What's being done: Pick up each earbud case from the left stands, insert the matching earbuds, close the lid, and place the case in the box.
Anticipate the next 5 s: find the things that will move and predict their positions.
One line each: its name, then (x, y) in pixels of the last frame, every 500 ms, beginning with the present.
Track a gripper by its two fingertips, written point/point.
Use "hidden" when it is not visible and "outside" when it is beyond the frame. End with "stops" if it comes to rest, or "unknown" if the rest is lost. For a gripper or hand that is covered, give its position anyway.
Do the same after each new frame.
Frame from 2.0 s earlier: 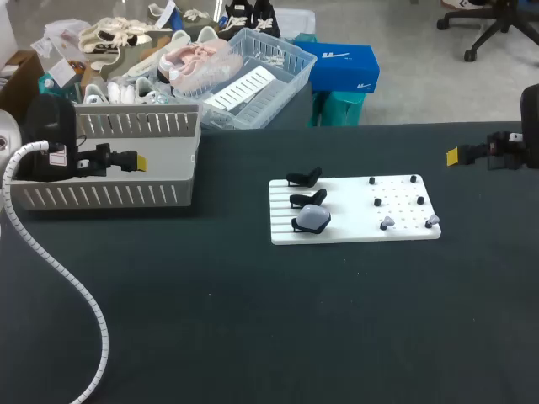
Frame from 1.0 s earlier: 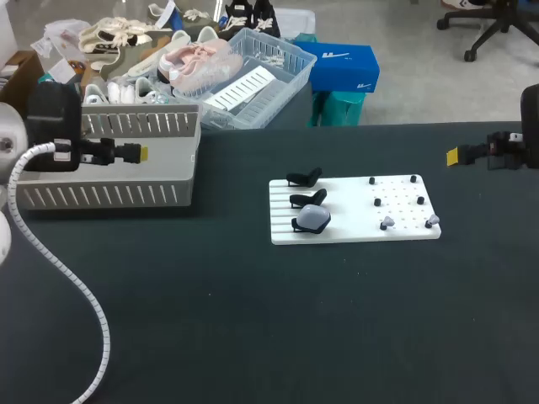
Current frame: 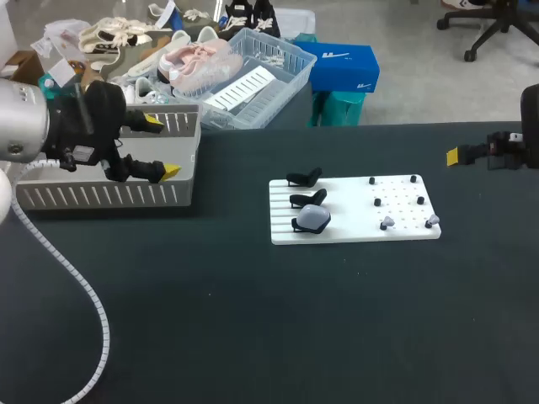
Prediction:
robot's left gripper: (162, 131)/(178, 171) (196, 143)/(195, 185) (222, 167)/(228, 208) (246, 182)/(256, 221) (273, 190)/(283, 229) (290, 198)/(298, 236) (297, 204)/(303, 234) (300, 209)/(305, 231) (302, 214)/(305, 230) stops

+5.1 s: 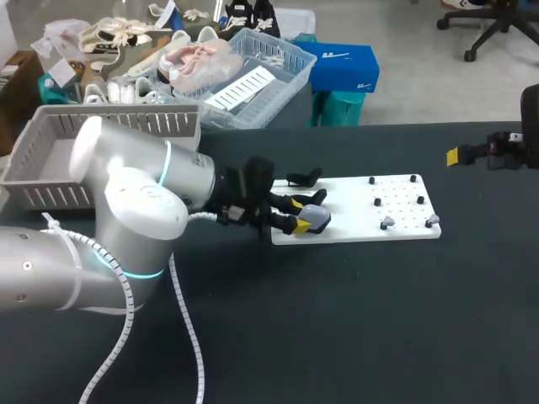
lavender earbud case: (313, 217) (313, 216) (310, 207) (306, 183) (310, 158) (322, 154) (330, 156) (333, 157) (334, 159) stops
robot's left gripper: (305, 214)/(308, 227) (304, 213)/(308, 225) (304, 209)/(306, 219) (293, 186)/(297, 196) (301, 151)/(307, 160) (311, 154)/(317, 164) (321, 154)/(327, 164) (323, 157)/(328, 166) (324, 159)/(329, 169) (325, 161)/(330, 171) (324, 165)/(327, 176)
robot's right gripper: (451, 161)/(488, 164) (451, 161)/(488, 164) (451, 161)/(488, 164) (451, 158)/(488, 158) (398, 162)/(432, 154) (367, 167)/(395, 159) (351, 168)/(376, 162) (349, 168)/(373, 162) (348, 166)/(372, 161) (351, 163)/(374, 158) (365, 148)/(392, 141)

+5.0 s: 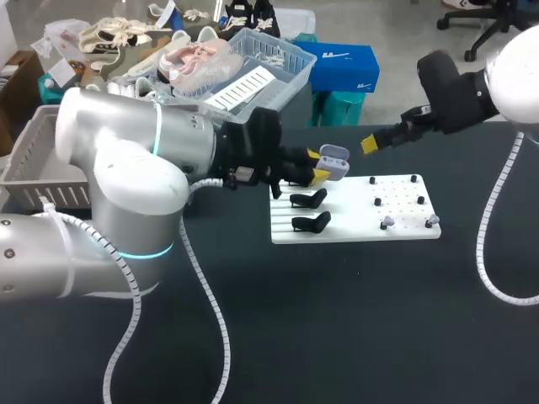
robot's left gripper: (324, 165)/(327, 176) (319, 155)/(322, 167) (325, 158)/(328, 169) (331, 163)/(334, 175) stops
robot's right gripper: (365, 148)/(392, 141) (402, 174)/(435, 164) (421, 187)/(457, 178) (430, 198)/(466, 189) (435, 226)/(471, 211) (431, 231)/(466, 209) (431, 232)/(455, 217) (433, 229)/(445, 222) (435, 225)/(441, 222) (436, 221)/(442, 217) (431, 205)/(437, 201)

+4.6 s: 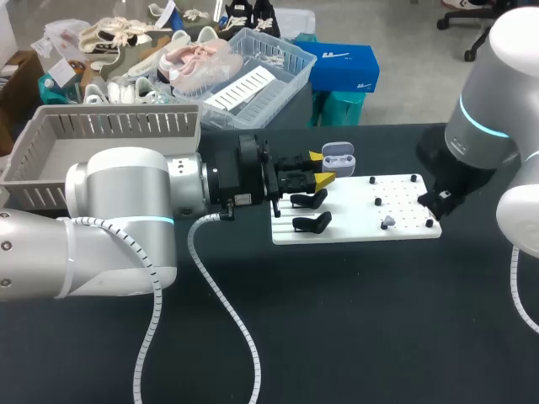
lavender earbud: hidden hidden hidden hidden hidden (393, 174) (375, 158) (360, 149) (349, 148) stops
robot's right gripper: (437, 215)/(443, 212) (433, 205)/(439, 200) (434, 205)/(440, 201) (445, 203)/(453, 201) (424, 201)/(434, 203) (387, 180)/(397, 183) (373, 160)/(382, 162) (359, 151)/(368, 154) (347, 150)/(355, 152) (347, 154)/(355, 156) (347, 155)/(355, 157)

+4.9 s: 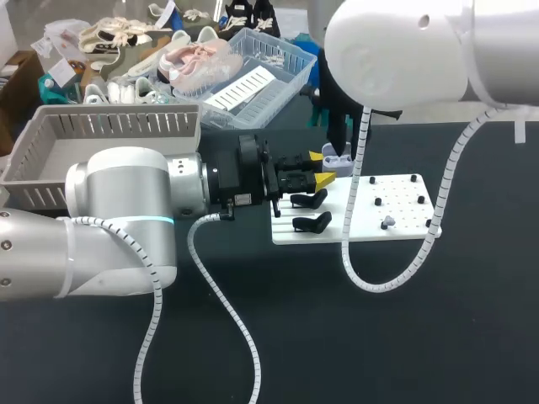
robot's right gripper: (347, 155)/(355, 157) (346, 154)/(355, 157) (345, 157)/(353, 160) (342, 160)/(352, 163) (338, 164)/(369, 170) (380, 209)/(418, 212) (394, 223)/(426, 229) (388, 221)/(413, 226) (386, 226)/(409, 232) (381, 226)/(398, 230) (384, 226)/(393, 228)

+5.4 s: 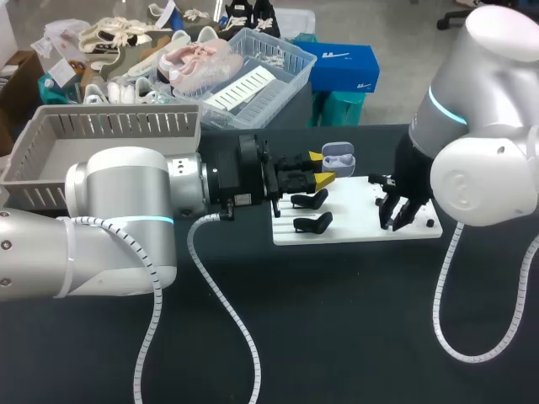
lavender earbud: (390, 222) (403, 214) hidden hidden hidden hidden (333, 154) (337, 156) stops
robot's right gripper: (386, 226)/(393, 228) (399, 216)/(407, 219) (413, 212)/(422, 211) (383, 207)/(392, 205) (340, 184)/(348, 182) (315, 161)/(322, 158) (324, 157)/(332, 154) (333, 158)/(341, 155) stops

